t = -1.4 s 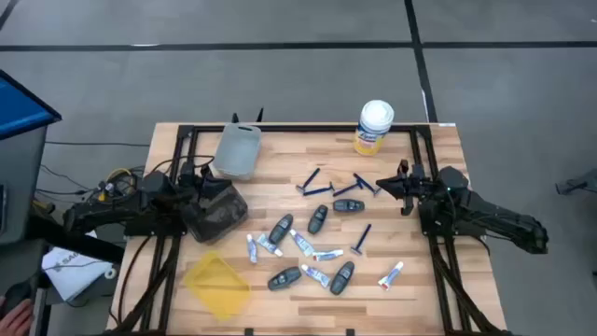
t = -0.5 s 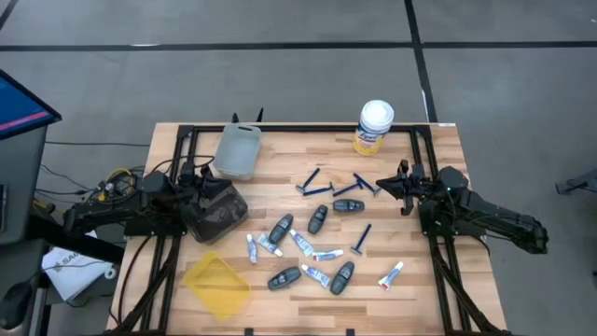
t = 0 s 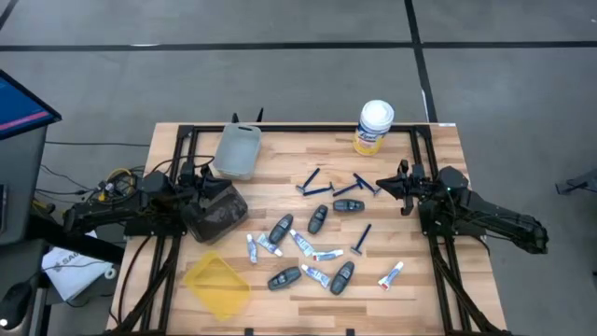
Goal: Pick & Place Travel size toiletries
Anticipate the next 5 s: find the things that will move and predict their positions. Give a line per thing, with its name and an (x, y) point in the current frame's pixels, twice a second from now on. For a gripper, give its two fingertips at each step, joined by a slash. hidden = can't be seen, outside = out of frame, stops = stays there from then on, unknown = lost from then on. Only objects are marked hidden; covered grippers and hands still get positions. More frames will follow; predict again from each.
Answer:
robot's left gripper: (233, 182)/(233, 182) (233, 182)/(233, 182) (233, 182)/(233, 182) (232, 181)/(232, 181) (231, 178)/(231, 178) (224, 170)/(224, 171) (210, 154)/(205, 161) (232, 146)/(228, 156) (248, 152)/(245, 163) stops
robot's right gripper: (375, 182)/(375, 182) (375, 182)/(375, 182) (375, 182)/(375, 182) (375, 182)/(375, 182) (375, 182)/(375, 182) (376, 182)/(376, 182) (389, 160)/(390, 158) (371, 160)/(377, 152) (368, 182)/(375, 174) (367, 192)/(375, 181) (369, 195)/(375, 187)

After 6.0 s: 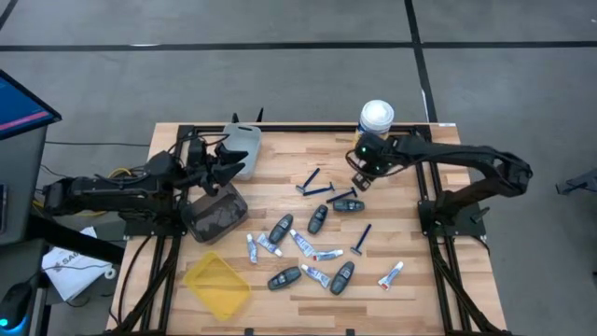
blue disposable razor: hidden (269, 146) (279, 181) (281, 188) stops
blue disposable razor: (319, 190) (319, 190) (319, 190) (319, 190) (319, 190) (319, 189) (320, 186) (319, 166) (302, 163) (285, 161) (284, 161)
robot's left gripper: (249, 154)/(246, 164) (266, 155)/(264, 164) (273, 160)/(270, 171) (278, 174)/(278, 184) (278, 173)/(278, 184) (278, 173)/(278, 184) (278, 173)/(278, 184) (278, 172)/(278, 183) (275, 159)/(275, 173) (272, 146)/(272, 162) (289, 149)/(288, 165)
robot's right gripper: (362, 174)/(362, 173) (318, 152)/(319, 152) (318, 168)/(319, 167) (325, 185)/(326, 174) (327, 191)/(326, 181) (326, 191)/(326, 184) (330, 187)/(330, 184) (328, 171)/(328, 170) (306, 154)/(306, 153) (291, 167)/(291, 165) (290, 168)/(290, 166)

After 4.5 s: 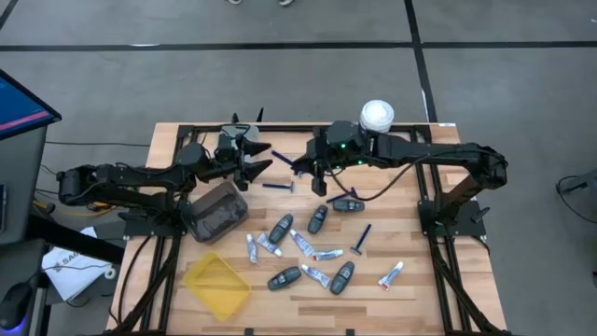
blue disposable razor: (285, 161) (284, 161) (284, 162) (285, 162) (285, 162) hidden hidden hidden hidden hidden (239, 153)
robot's left gripper: (272, 146)/(272, 162) (289, 149)/(288, 165) (287, 152)/(286, 159) (287, 155)/(287, 156) (287, 152)/(287, 153) (254, 127)/(255, 128) (243, 138)/(245, 140) (246, 141)/(252, 147) (269, 143)/(274, 153) (283, 174)/(286, 185) (282, 184)/(285, 195)
robot's right gripper: (291, 167)/(291, 165) (290, 168)/(290, 166) (291, 170)/(291, 168) (291, 170)/(292, 167) (293, 164)/(294, 152) (301, 161)/(304, 146) (309, 156)/(312, 144) (312, 159)/(316, 148) (341, 134)/(343, 122) (417, 131)/(417, 125) (451, 145)/(451, 144)

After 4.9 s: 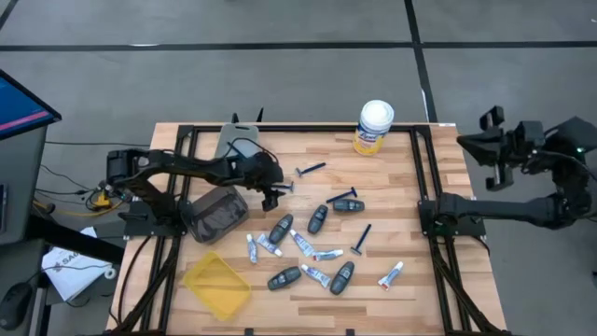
blue disposable razor: (279, 187) (281, 186) (280, 186) (279, 186) (283, 183) (295, 175) (302, 170) stops
blue disposable razor: (311, 169) (311, 169) (311, 169) (311, 169) (312, 168) (316, 166) (319, 165) (321, 163) stops
robot's left gripper: (283, 182)/(285, 194) (284, 186)/(286, 197) (286, 182)/(288, 190) (285, 185)/(288, 196) (285, 191)/(286, 192) (288, 180)/(288, 181) (268, 136)/(268, 136) (288, 148)/(290, 155) (308, 148)/(311, 165) (307, 162)/(308, 178) (303, 165)/(305, 180)

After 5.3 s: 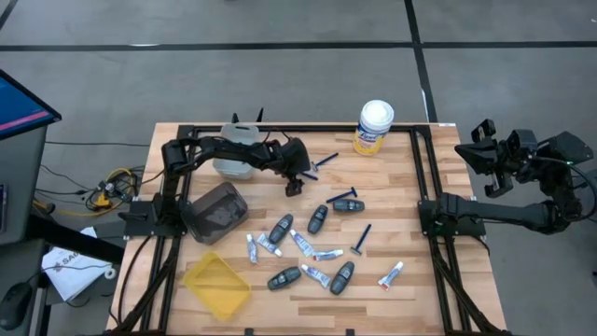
blue disposable razor: (303, 174) (304, 179) (305, 180) (306, 180) hidden (240, 146) (244, 155) (247, 161) stops
robot's left gripper: (302, 171)/(304, 184) (302, 180)/(303, 182) (302, 181)/(303, 182) (306, 167)/(306, 169) (250, 128)/(251, 129) (241, 148)/(243, 149) (239, 150)/(245, 153) (267, 131)/(280, 140) (303, 130)/(314, 141) (315, 141)/(326, 153) (319, 141)/(330, 153)

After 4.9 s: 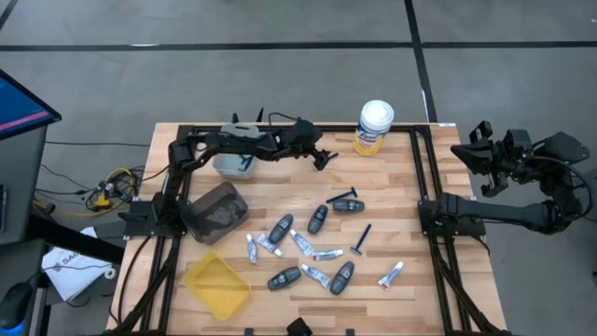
robot's left gripper: (319, 140)/(330, 152) (311, 141)/(321, 155) (293, 147)/(304, 161) (256, 156)/(268, 166) (248, 167)/(258, 177) stops
robot's right gripper: (449, 148)/(449, 148) (445, 141)/(445, 141) (369, 153)/(371, 148) (323, 153)/(326, 141) (324, 155)/(322, 144) (328, 164)/(325, 156) (325, 160)/(324, 158) (325, 161)/(325, 161) (322, 159)/(322, 159) (321, 163)/(321, 152) (324, 166)/(324, 162)

